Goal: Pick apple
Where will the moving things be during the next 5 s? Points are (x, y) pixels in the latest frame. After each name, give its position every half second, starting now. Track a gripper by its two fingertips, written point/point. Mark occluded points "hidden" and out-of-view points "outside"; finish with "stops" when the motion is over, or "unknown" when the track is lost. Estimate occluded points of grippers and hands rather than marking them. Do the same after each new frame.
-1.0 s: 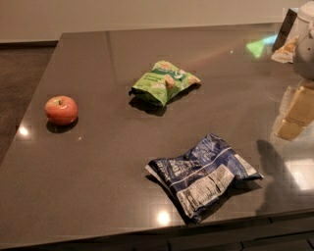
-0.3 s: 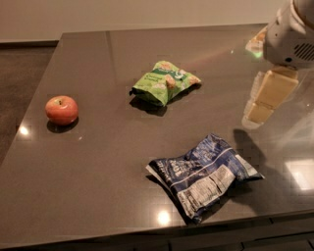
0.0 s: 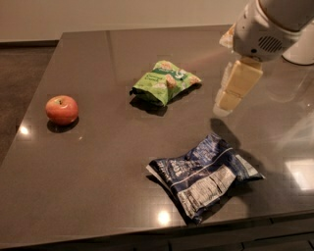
red apple: (62, 110) (62, 110) (62, 110) (62, 110) (62, 110) (62, 110) (62, 110) (62, 111) (61, 113) (67, 105) (67, 89)
robot gripper: (221, 113)/(222, 43) (180, 109)/(183, 47) (147, 111)/(154, 54) (121, 114)/(131, 61) (99, 117)/(110, 67) (77, 123)/(89, 73) (57, 132)/(70, 82) (51, 134)/(62, 91) (53, 130)/(62, 101) (60, 121)/(68, 93) (61, 106)/(69, 78)

